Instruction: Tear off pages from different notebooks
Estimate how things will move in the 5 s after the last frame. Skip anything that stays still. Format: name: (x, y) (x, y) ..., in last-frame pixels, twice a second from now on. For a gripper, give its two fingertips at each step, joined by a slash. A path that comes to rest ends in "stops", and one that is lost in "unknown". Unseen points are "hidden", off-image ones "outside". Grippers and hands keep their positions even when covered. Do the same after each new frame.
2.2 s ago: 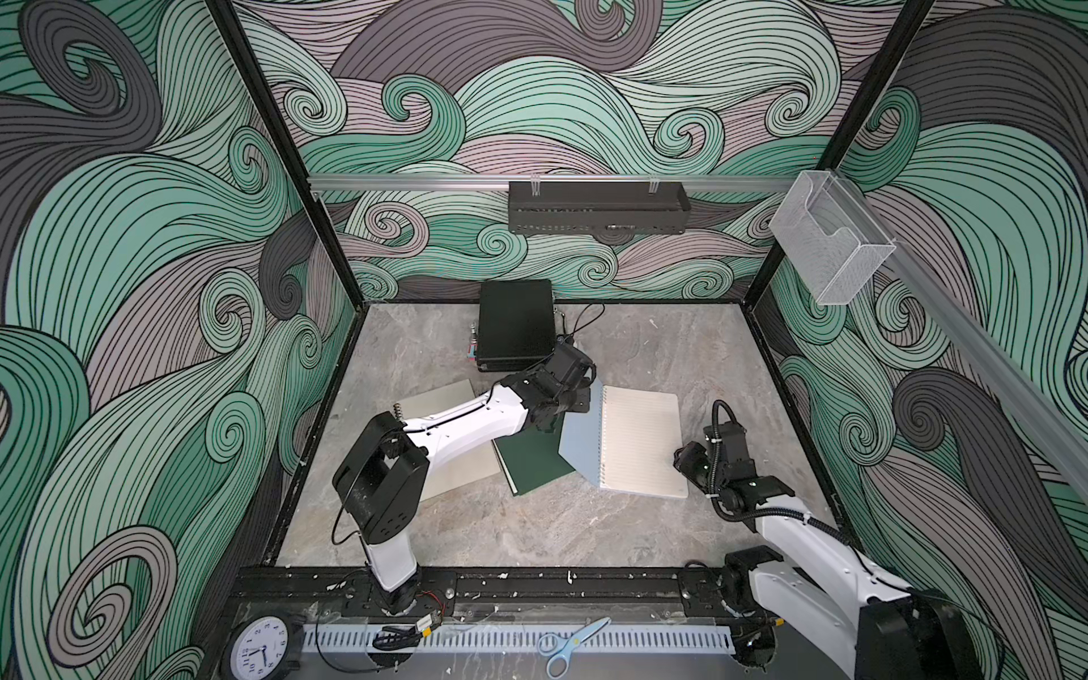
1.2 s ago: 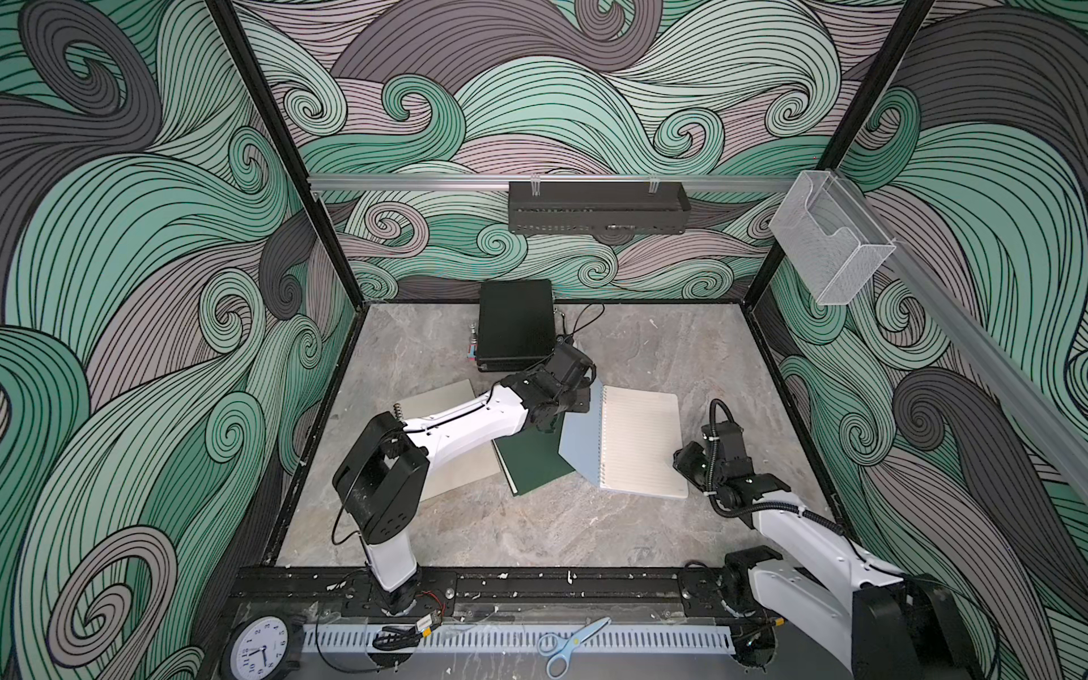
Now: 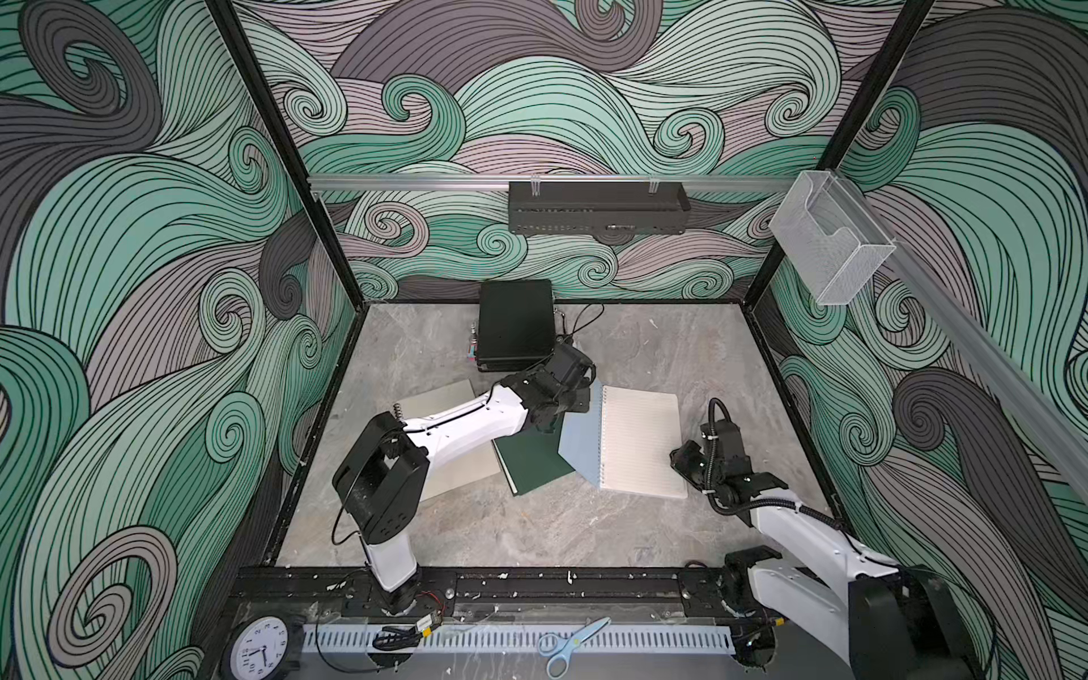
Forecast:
robot's right gripper: (672, 453)/(681, 462) (673, 454)/(683, 462) (673, 461)/(682, 469) (672, 460)/(681, 468) (671, 454)/(681, 463) (665, 454)/(676, 464) (666, 461)/(678, 472) (660, 465)/(674, 477) (651, 461)/(666, 475) (647, 457)/(662, 472) (643, 447)/(656, 460)

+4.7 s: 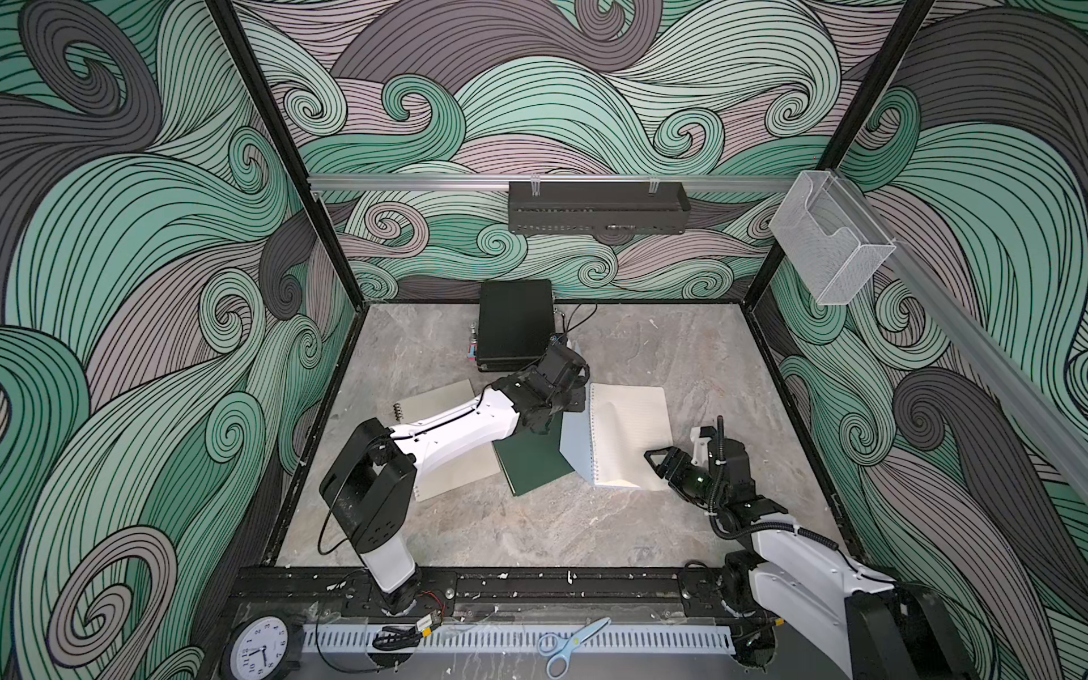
robot's left gripper: (573, 388)/(574, 388) (573, 388)/(574, 388) (573, 388)/(574, 388) (573, 388)/(574, 388) (572, 388)/(573, 388) (570, 388)/(571, 388) (570, 388)/(571, 388) (570, 388)/(571, 388) (568, 388)/(570, 388) (558, 387)/(559, 387) (549, 385)/(550, 385)
robot's right gripper: (645, 454)/(659, 469) (642, 446)/(655, 460) (639, 437)/(653, 450) (645, 429)/(659, 443) (638, 423)/(648, 433) (643, 413)/(654, 426) (638, 412)/(650, 425) (638, 406)/(654, 421) (641, 412)/(650, 420) (648, 418)/(649, 419) (662, 419)/(663, 419)

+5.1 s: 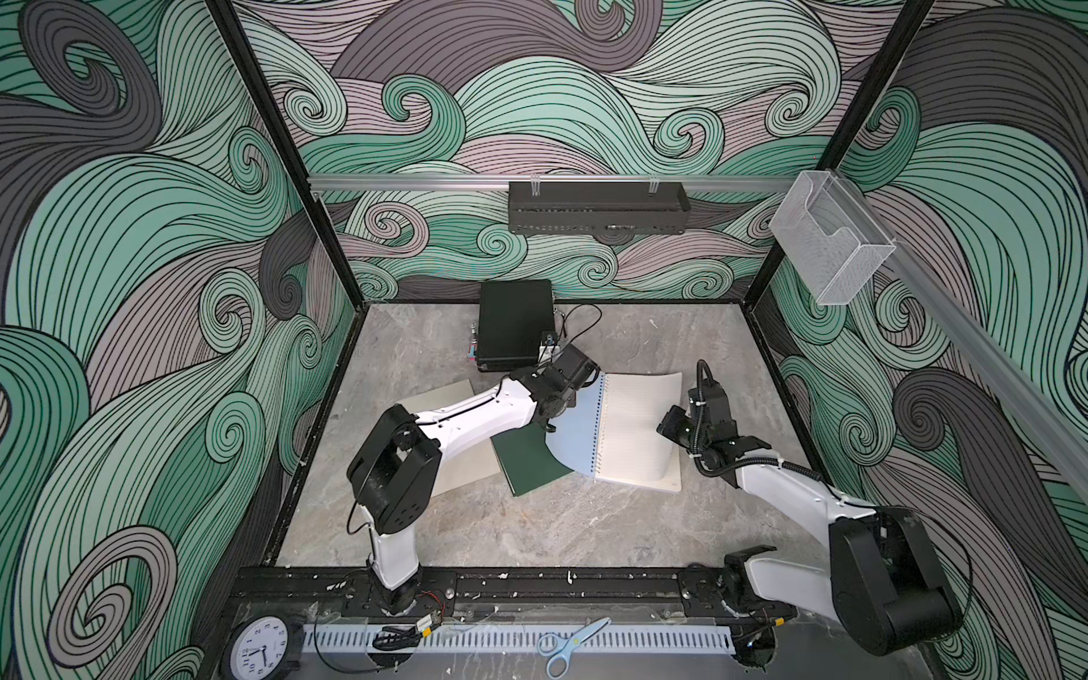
light blue spiral notebook: (615, 428) (616, 425) (597, 413) (600, 413) (600, 415) (602, 413) (603, 415) (600, 415) (600, 415) (603, 412) (612, 410)
cream notebook page: (639, 428) (649, 428) (666, 428) (678, 427) (677, 427) (705, 416) (718, 428) (699, 408) (686, 405) (680, 394) (704, 388)
robot's left gripper: (548, 383)/(549, 383) (538, 387)/(539, 387) (511, 394)/(512, 394) (518, 392)/(519, 392) (553, 410)/(554, 410) (555, 409)/(556, 408) (541, 413)/(547, 411) (500, 434)/(526, 420) (512, 418)/(538, 401) (523, 406)/(545, 388) (530, 403)/(552, 386)
robot's right gripper: (665, 419)/(666, 419) (678, 426)/(678, 426) (700, 436)/(701, 436) (718, 429)/(719, 430) (710, 423)/(710, 423) (741, 409)/(741, 409) (723, 407)/(724, 407) (703, 399)/(704, 399) (685, 397)/(686, 397) (682, 380)/(682, 380) (727, 368)/(728, 368)

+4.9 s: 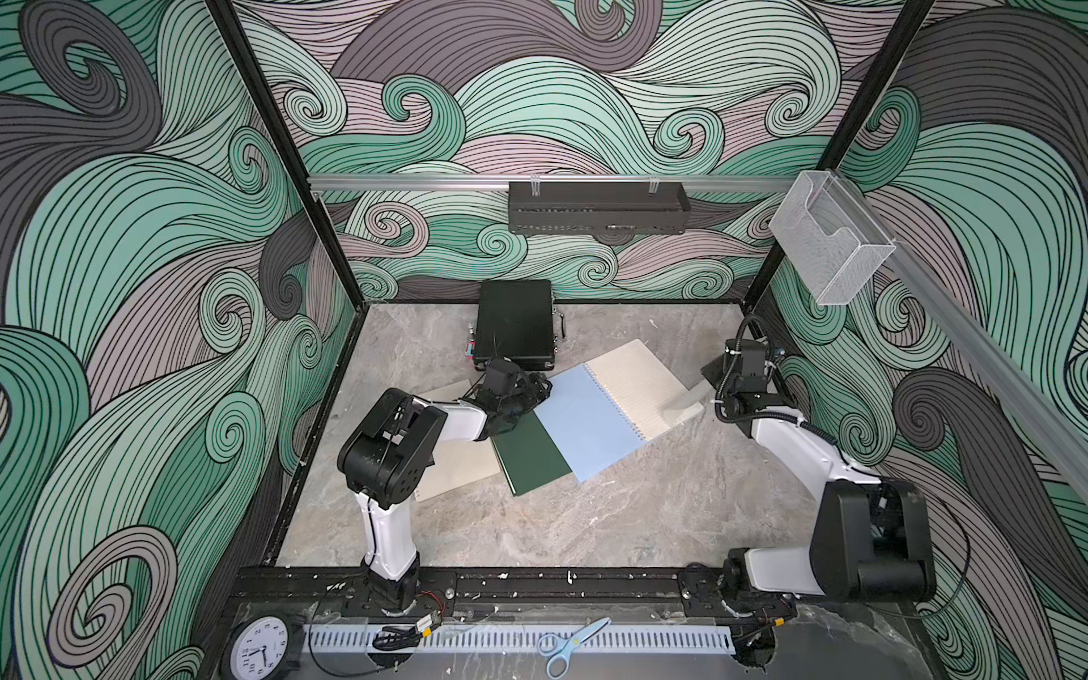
light blue spiral notebook: (612, 410) (614, 410) (614, 410) (614, 410) (614, 410) (614, 410) (616, 410) (619, 408) (618, 402) (621, 397) (631, 392)
cream notebook page: (702, 391) (716, 368) (706, 368) (696, 359) (692, 342) (692, 333) stops
robot's left gripper: (530, 403)/(551, 387) (531, 403)/(552, 386) (532, 402)/(553, 386) (532, 402)/(554, 386) (533, 403)/(554, 386) (533, 403)/(554, 386) (535, 403)/(556, 386) (541, 399)/(560, 382) (553, 384)/(570, 367) (567, 360)/(584, 343) (598, 347)/(619, 330)
robot's right gripper: (723, 368)/(723, 368) (746, 341)/(746, 341) (742, 371)/(742, 371) (728, 377)/(728, 378) (724, 354)/(726, 362) (719, 356)/(731, 389) (683, 358)/(699, 386) (673, 363)/(690, 390) (662, 365)/(680, 391) (651, 374)/(672, 398) (647, 381)/(669, 406)

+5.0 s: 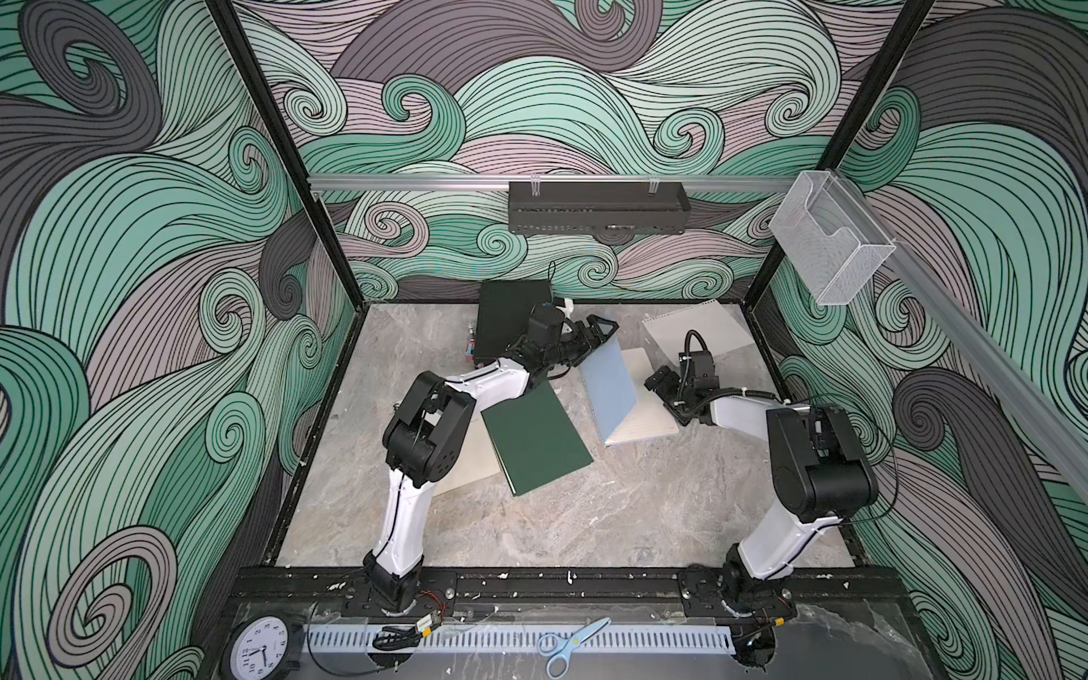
dark green notebook: (534, 435) (534, 435) (534, 435) (534, 435) (534, 435) (534, 435) (534, 435) (534, 435) (534, 435) (540, 439) (568, 456)
robot's left gripper: (597, 344)/(618, 327) (581, 355)/(610, 345) (542, 345)/(579, 340) (455, 394)/(493, 380) (431, 406)/(468, 385) (432, 408)/(468, 386) (455, 392)/(487, 375) (470, 378)/(501, 367) (480, 386)/(510, 377) (493, 397)/(523, 390) (513, 429)/(544, 424)
robot's right gripper: (647, 381)/(669, 406) (651, 372)/(676, 397) (660, 355)/(693, 379) (559, 339)/(598, 339) (515, 347)/(552, 333) (518, 349)/(556, 335) (567, 376)/(608, 381) (576, 438)/(618, 443) (560, 462)/(600, 462) (556, 454)/(593, 458) (581, 431)/(616, 447)

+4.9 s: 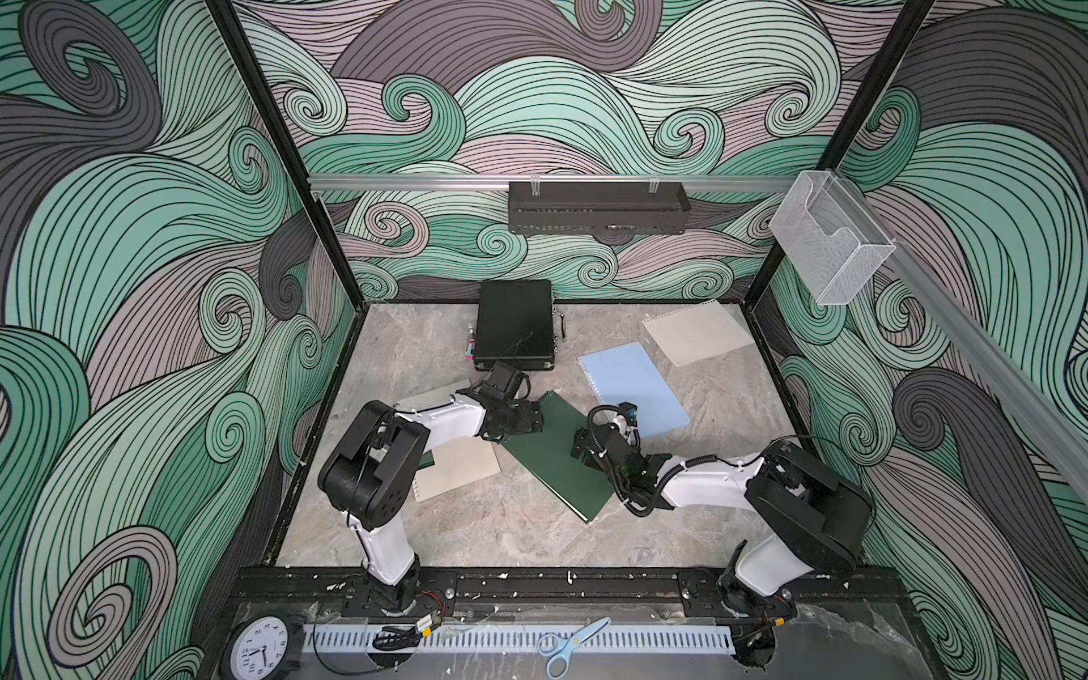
dark green notebook: (568, 456) (573, 462) (575, 464) (575, 464) (575, 464) (575, 464) (576, 464) (586, 467) stops
robot's left gripper: (512, 427)/(543, 422) (506, 447)/(538, 440) (503, 464)/(536, 459) (510, 468)/(544, 467) (498, 451)/(534, 450) (495, 456)/(531, 455) (502, 461)/(537, 460) (514, 462)/(548, 463) stops
robot's right gripper: (578, 435)/(613, 448) (598, 427)/(635, 445) (622, 459)/(662, 476) (615, 472)/(653, 487) (612, 467)/(648, 483) (602, 460)/(636, 478) (596, 459)/(630, 476) (607, 466)/(640, 484) (622, 462)/(650, 481) (616, 465)/(640, 479) (612, 466)/(622, 472)

